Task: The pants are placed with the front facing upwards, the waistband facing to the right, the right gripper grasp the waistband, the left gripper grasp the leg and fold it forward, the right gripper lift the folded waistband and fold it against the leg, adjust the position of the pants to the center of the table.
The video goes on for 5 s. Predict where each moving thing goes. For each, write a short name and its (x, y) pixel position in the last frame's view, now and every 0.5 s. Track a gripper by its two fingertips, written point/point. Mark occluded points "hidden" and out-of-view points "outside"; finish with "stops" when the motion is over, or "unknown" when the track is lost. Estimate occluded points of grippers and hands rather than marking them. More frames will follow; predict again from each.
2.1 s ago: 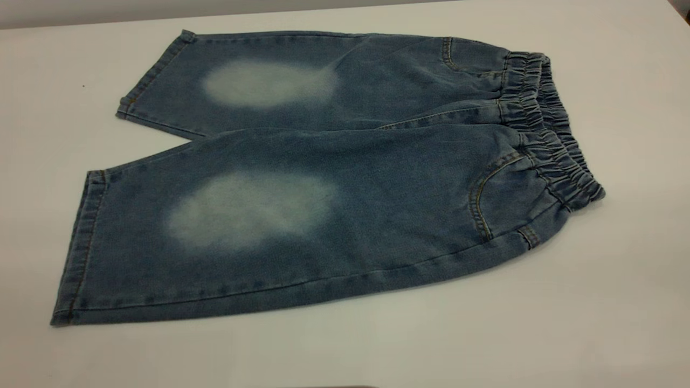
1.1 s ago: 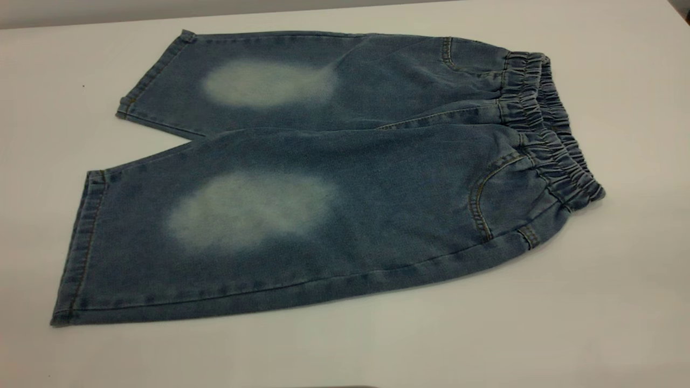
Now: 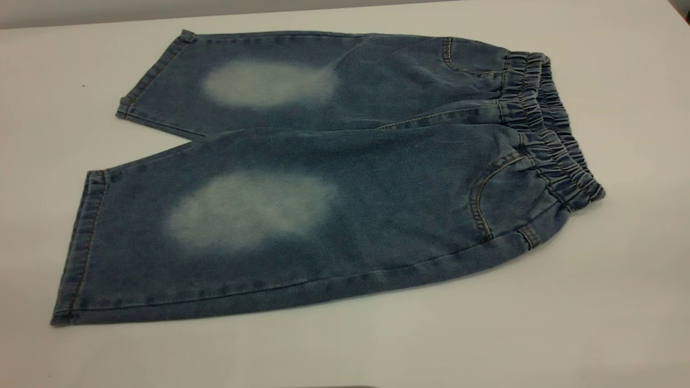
robot's left gripper: outside outside outside outside outside outside outside outside outside outside/(30, 201) (13, 294)/(70, 279)
robot's right gripper: outside outside outside (601, 34)/(646, 79) (555, 147)/(596, 184) (570, 177)/(609, 211) (566, 175)/(597, 210) (546, 185)/(553, 196) (576, 155)/(578, 157) (569, 153)/(571, 156) (569, 153)/(571, 156)

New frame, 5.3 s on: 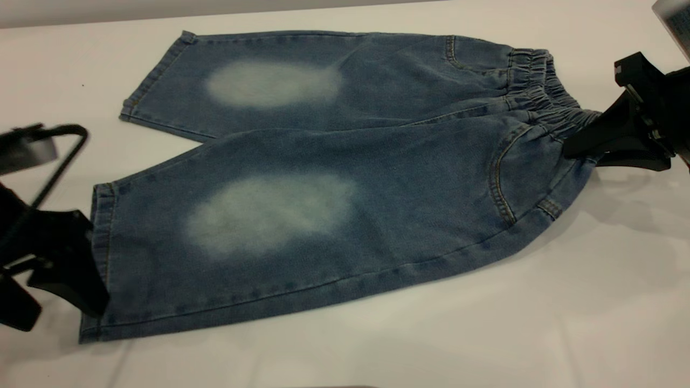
blue denim pants: (325, 171) (325, 171) (325, 171) (333, 164) (350, 143) (363, 116) (376, 93) (383, 83) (385, 77) stops
robot's left gripper: (44, 304)/(99, 296) (74, 311)/(126, 307) (94, 311)/(121, 310) (111, 296)/(115, 296) (115, 180)/(120, 179) (124, 75)/(129, 75) (190, 26)/(194, 25) (239, 4)/(242, 4) (263, 4)/(266, 4) (267, 4)/(270, 4) outside
robot's right gripper: (569, 153)/(571, 155) (569, 153)/(571, 155) (569, 153)/(571, 155) (570, 144)/(572, 147) (582, 85)/(584, 88) (598, 47)/(601, 49) (593, 26)/(595, 28) (591, 27)/(593, 29) (578, 20)/(580, 22) (574, 30)/(576, 33) (555, 10)/(582, 38)

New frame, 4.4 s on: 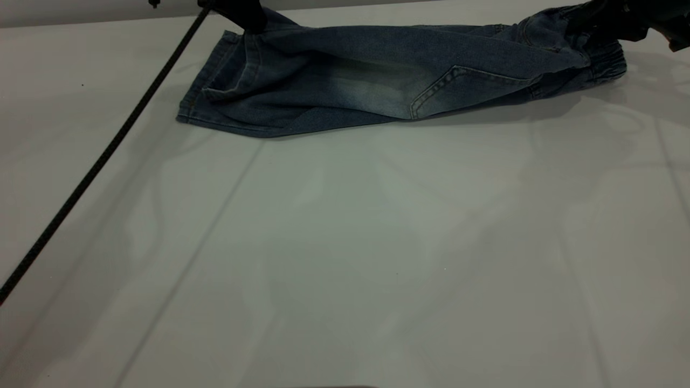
blue denim pants: (385, 74) (386, 73) (386, 73) (386, 73) (386, 73) (398, 68) (399, 68) (395, 70) (397, 68) (401, 66) (403, 65)
robot's left gripper: (268, 3)/(271, 4) outside outside outside/(275, 6) outside/(272, 9) stops
robot's right gripper: (574, 31)/(576, 33) (559, 15)/(583, 39) outside/(602, 32) (578, 15)/(605, 48) (530, 43)/(557, 75) outside outside (498, 20)/(524, 49) outside outside (582, 46)/(612, 75)

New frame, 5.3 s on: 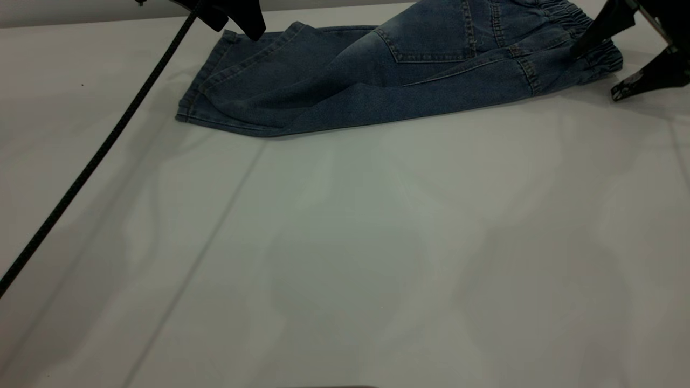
blue denim pants: (403, 65) (402, 65) (358, 66) (337, 67) (330, 70) (329, 70) (328, 70) (321, 69) (304, 70) (287, 71) (285, 72)
robot's left gripper: (242, 3)/(272, 12) (243, 4)/(274, 12) (277, 2)/(308, 11) (331, 20)/(361, 32) (331, 45)/(360, 57) (329, 52)/(359, 64) (329, 52)/(359, 64) (329, 53)/(359, 65) (328, 60)/(358, 71) (327, 62)/(357, 73) outside
robot's right gripper: (577, 59)/(605, 89) (598, 27)/(617, 62) (538, 34)/(555, 63) (525, 43)/(526, 45) (518, 28)/(527, 58) (545, 69)/(566, 107) (502, 44)/(520, 80) (480, 39)/(484, 49) (483, 43)/(485, 46) outside outside

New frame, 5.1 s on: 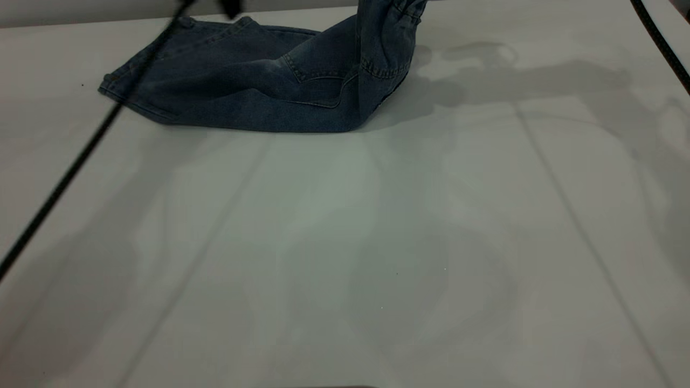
blue denim pants: (285, 72) (284, 72) (289, 74) (296, 76) (303, 77) (291, 76) (270, 75) (248, 82) stops
robot's left gripper: outside (193, 57)/(226, 62) (223, 69)/(254, 75) (300, 77)/(331, 87) (251, 3)/(285, 15) outside outside outside outside outside (273, 57)/(282, 79)
robot's right gripper: outside outside outside outside outside outside outside (191, 2)/(230, 28) outside/(362, 10) outside outside

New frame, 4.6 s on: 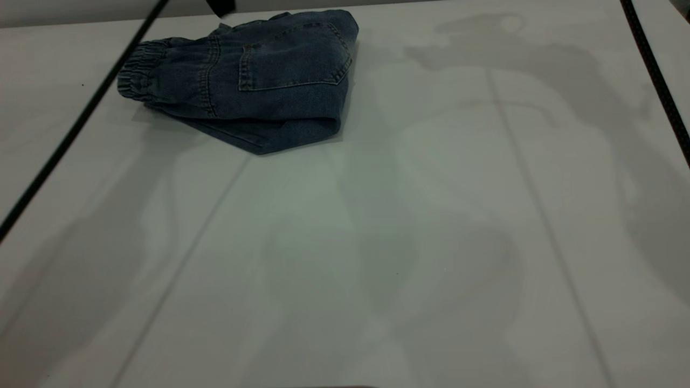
blue denim pants: (248, 81) (249, 81) (291, 94) (331, 106) stops
robot's left gripper: outside (275, 66)/(284, 88) (320, 77)/(340, 95) (367, 93)/(395, 112) outside outside outside outside outside outside outside

